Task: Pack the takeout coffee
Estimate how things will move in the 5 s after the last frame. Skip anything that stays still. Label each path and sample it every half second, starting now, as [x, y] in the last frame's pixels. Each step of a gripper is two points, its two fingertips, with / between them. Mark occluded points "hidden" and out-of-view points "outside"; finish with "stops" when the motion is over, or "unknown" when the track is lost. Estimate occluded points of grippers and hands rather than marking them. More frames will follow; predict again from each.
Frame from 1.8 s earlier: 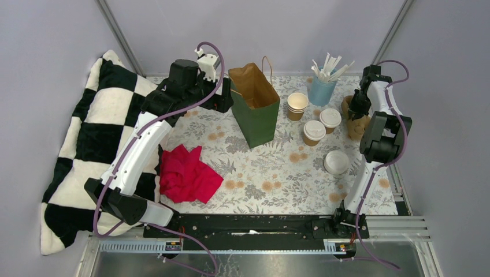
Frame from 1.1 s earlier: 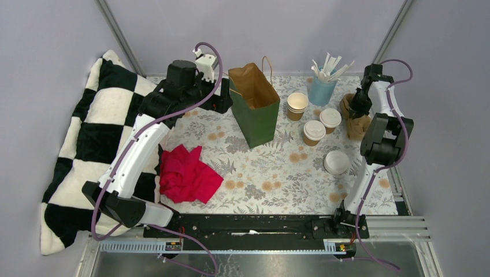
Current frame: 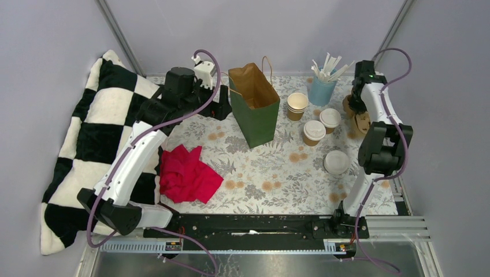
brown cardboard cup carrier: [359, 115] [349, 121] [328, 118] [307, 117] [286, 138] [273, 149] [271, 147] [269, 144] [262, 140] [258, 133] [255, 129]
robot's left gripper: [210, 102]/[231, 109] [209, 105]/[230, 113] [214, 109]/[234, 117] [227, 106]/[243, 105] [257, 131]/[269, 128] [242, 133]/[255, 130] [246, 132]/[252, 129] [251, 129]/[251, 129] [232, 126]/[232, 126] [227, 121]/[227, 121] [225, 118]/[225, 118]
robot's right gripper: [359, 113]/[360, 113] [359, 119]/[360, 119] [358, 103]/[359, 103] [305, 130]/[306, 130] [278, 159]/[279, 158] [278, 160]/[279, 159] [277, 160]/[278, 159] [271, 161]/[282, 154] [283, 144]/[299, 142] [281, 136]/[283, 142] [283, 132]/[284, 136]

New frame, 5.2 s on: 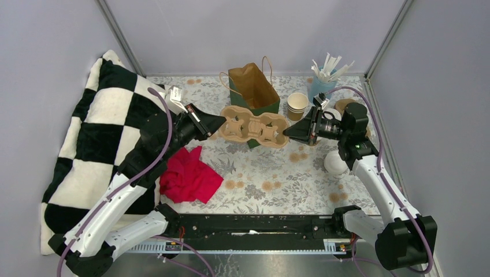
green paper bag: [255, 105] [255, 105] [255, 105] [255, 105] [254, 119] [253, 127] [253, 127] [253, 127] [254, 126] [258, 126] [263, 143]
brown cardboard cup carrier: [253, 127] [255, 125] [274, 117] [283, 106] [269, 103] [277, 94] [312, 80] [315, 88] [298, 99] [287, 112] [285, 119]
robot's left gripper: [225, 117]/[225, 117] [213, 116]/[226, 109] [208, 92]/[222, 80] [223, 82]/[223, 82] [217, 112]/[217, 112] [209, 105]/[218, 93] [215, 72]/[234, 70] [228, 86]/[242, 88] [238, 93]/[240, 94] [233, 100]/[233, 100] [240, 127]/[240, 127]
robot's right gripper: [283, 132]/[283, 133] [284, 131]/[284, 131] [308, 121]/[308, 121] [312, 112]/[312, 112] [292, 102]/[292, 102] [290, 99]/[290, 99] [346, 98]/[346, 98] [340, 103]/[340, 103] [325, 109]/[325, 109] [313, 118]/[313, 118] [311, 121]/[311, 121]

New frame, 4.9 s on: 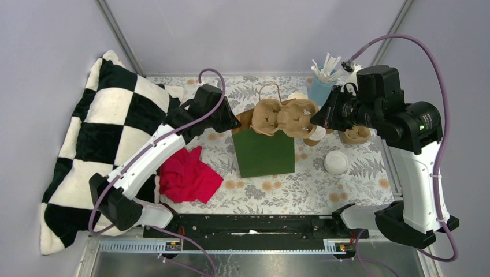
green paper bag: [263, 142] [263, 150] [257, 151] [256, 149] [260, 149] [264, 149] [265, 149] [265, 148] stops
brown cardboard cup carrier: [285, 119] [286, 122] [278, 135] [274, 131] [275, 133] [271, 131] [266, 133] [262, 136] [260, 139] [259, 139] hidden
robot's right gripper: [312, 120]/[312, 120] [316, 125]/[316, 125] [305, 135]/[305, 135] [301, 130]/[301, 130] [301, 134]/[301, 134] [293, 129]/[293, 129] [283, 130]/[283, 130] [271, 133]/[271, 133] [272, 140]/[272, 140] [272, 140]/[272, 140] [266, 126]/[287, 129]

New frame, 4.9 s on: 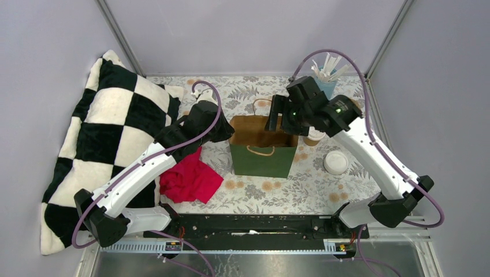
green paper bag: [263, 145] [259, 145] [258, 139] [258, 135] [254, 135] [251, 141] [249, 132] [243, 127] stops
brown cardboard cup carrier: hidden [260, 149] [257, 146] hidden hidden hidden [247, 140] hidden hidden hidden hidden
robot's left gripper: [233, 129]/[233, 129] [228, 129]/[228, 129] [232, 122]/[232, 122] [229, 113]/[229, 113] [220, 132]/[220, 132] [218, 126]/[218, 126] [213, 123]/[220, 120] [207, 95]/[228, 98] [224, 85]/[243, 90] [222, 86]/[241, 88] [200, 103]/[220, 100]
robot's right gripper: [266, 128]/[286, 131] [284, 112]/[310, 111] [285, 136]/[307, 139] [289, 121]/[289, 121] [289, 132]/[289, 132] [287, 131]/[287, 131] [279, 120]/[279, 120] [272, 114]/[280, 112] [281, 121]/[295, 118] [278, 120]/[302, 118] [300, 109]/[324, 111]

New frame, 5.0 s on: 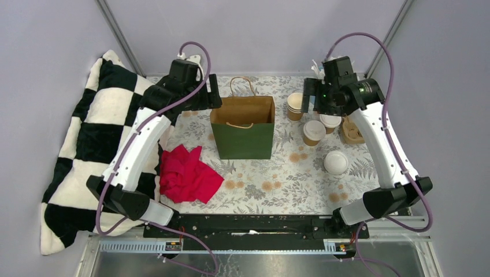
robot's right gripper: [302, 110]/[327, 113] [307, 127]/[329, 128] [307, 127]/[327, 128] [305, 127]/[325, 128] [305, 129]/[323, 130] [307, 130]/[324, 131] [307, 130]/[325, 131] stops

